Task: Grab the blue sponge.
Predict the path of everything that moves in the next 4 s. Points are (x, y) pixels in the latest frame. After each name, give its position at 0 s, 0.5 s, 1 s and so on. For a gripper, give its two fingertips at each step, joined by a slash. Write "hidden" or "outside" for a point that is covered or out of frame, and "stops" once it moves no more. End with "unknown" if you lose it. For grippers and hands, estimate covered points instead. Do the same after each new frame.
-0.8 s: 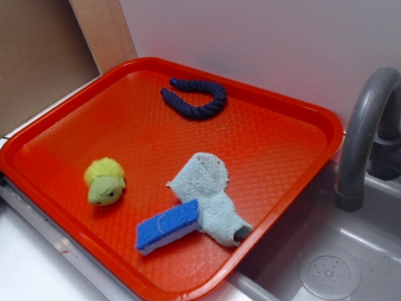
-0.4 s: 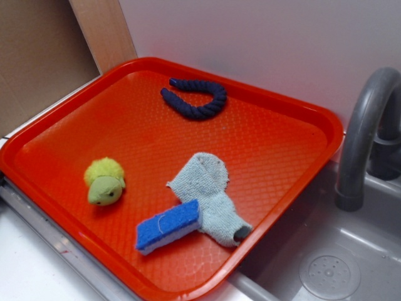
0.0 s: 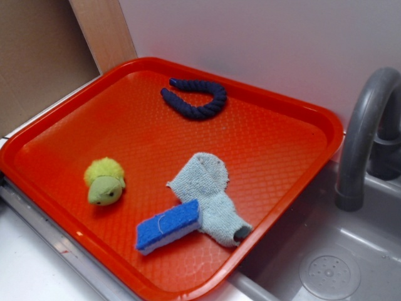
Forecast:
blue sponge: (169, 227) (169, 227) (169, 227) (169, 227) (169, 227) (162, 201) (151, 158) (103, 73) (75, 23)
light blue cloth: (208, 198) (208, 198) (208, 198) (208, 198) (208, 198) (204, 184) (197, 161) (191, 159) (187, 157)
robot's right gripper: outside (27, 31)/(35, 47) (75, 89)/(73, 121) (117, 147)/(119, 188) (162, 190)/(163, 237) (176, 216)/(178, 263) (155, 158)/(161, 182) (110, 44)/(121, 56) (67, 9)/(81, 17)

